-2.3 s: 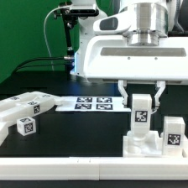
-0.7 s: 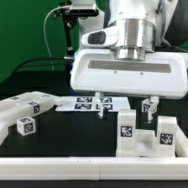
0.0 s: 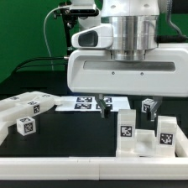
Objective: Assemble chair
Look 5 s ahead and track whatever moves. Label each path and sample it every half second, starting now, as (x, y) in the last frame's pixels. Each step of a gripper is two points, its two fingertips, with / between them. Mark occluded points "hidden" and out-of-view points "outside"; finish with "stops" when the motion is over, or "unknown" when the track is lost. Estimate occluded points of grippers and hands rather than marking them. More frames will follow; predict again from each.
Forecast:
white chair leg: (127, 132) (126, 132) (137, 135) (138, 135) (138, 136) (138, 136) (133, 135) (135, 135) (136, 135) (137, 136) (138, 137)
white chair seat: (146, 147) (146, 147) (156, 148) stops
gripper: (109, 117)/(147, 119) (119, 117)/(135, 119) (130, 120)/(141, 125) (136, 120)/(139, 127) (125, 114)/(155, 122) (114, 120)/(153, 122) (124, 121)/(142, 123) (128, 120)/(140, 124) (139, 121)/(141, 127) (132, 120)/(156, 130) (123, 121)/(158, 128)

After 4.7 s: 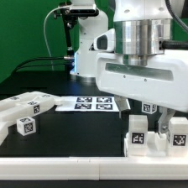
gripper: (129, 120)/(157, 130) (120, 123)/(159, 128) (131, 125)/(147, 128) (135, 124)/(142, 130) (138, 125)/(141, 132) (124, 123)/(153, 131) (115, 127)/(154, 130) (126, 127)/(142, 129) (127, 127)/(138, 132) (132, 126)/(134, 131) (132, 123)/(137, 132)

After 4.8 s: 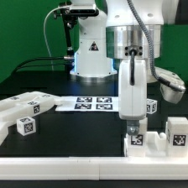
gripper: (133, 125)/(133, 132) (125, 119)/(149, 128) (123, 123)/(160, 129) (131, 125)/(150, 128) (132, 124)/(144, 129) (138, 124)/(138, 130) (138, 121)/(137, 132) (148, 103)/(152, 114) (150, 101)/(161, 110) (135, 104)/(163, 110) (120, 108)/(156, 109)

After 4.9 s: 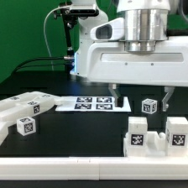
white chair leg: (137, 138) (137, 138) (137, 138) (137, 138) (137, 138) (138, 138) (138, 138) (136, 123) (133, 103) (129, 103) (121, 116)
white chair seat: (155, 148) (155, 148) (155, 148) (155, 148) (155, 148) (156, 148) (156, 148) (152, 135) (149, 110) (144, 102) (137, 106)
gripper: (124, 106)/(159, 109) (109, 111)/(144, 111) (108, 115)/(143, 114) (102, 127)/(137, 130) (107, 147)/(142, 150) (118, 150)/(143, 152) (125, 151)/(127, 151) (122, 141)/(124, 142) (124, 107)/(126, 107) (113, 93)/(114, 93) (111, 100)/(113, 100)

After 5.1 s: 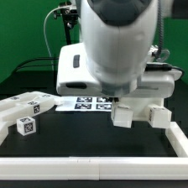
white chair leg: (123, 115) (124, 115) (128, 123) (127, 132) (126, 140) (126, 143) stops
white chair seat: (138, 102) (139, 98) (143, 106) (144, 112) (145, 119) (146, 121) stops
gripper: (112, 99)/(114, 99) (113, 94)/(114, 94) (120, 104)/(121, 104) (122, 119)/(123, 119) (119, 122)/(128, 123) (101, 109)/(133, 112) (105, 77)/(141, 79) (108, 66)/(142, 66) (76, 67)/(108, 66) (64, 71)/(95, 70) (29, 80)/(57, 79)

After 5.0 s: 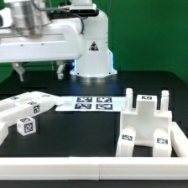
white chair backrest: (25, 106) (25, 106) (25, 106) (25, 106) (25, 106) (21, 106) (34, 89) (48, 72) (60, 70) (86, 64) (103, 59)
gripper: (29, 80)/(57, 79) (24, 85)/(50, 85) (16, 92)/(40, 93) (9, 102)/(30, 105) (14, 111)/(36, 115) (20, 112)/(30, 114) (21, 105)/(31, 106) (48, 77)/(59, 77) (68, 77)/(80, 77) (99, 65)/(112, 66) (111, 65)/(124, 66)

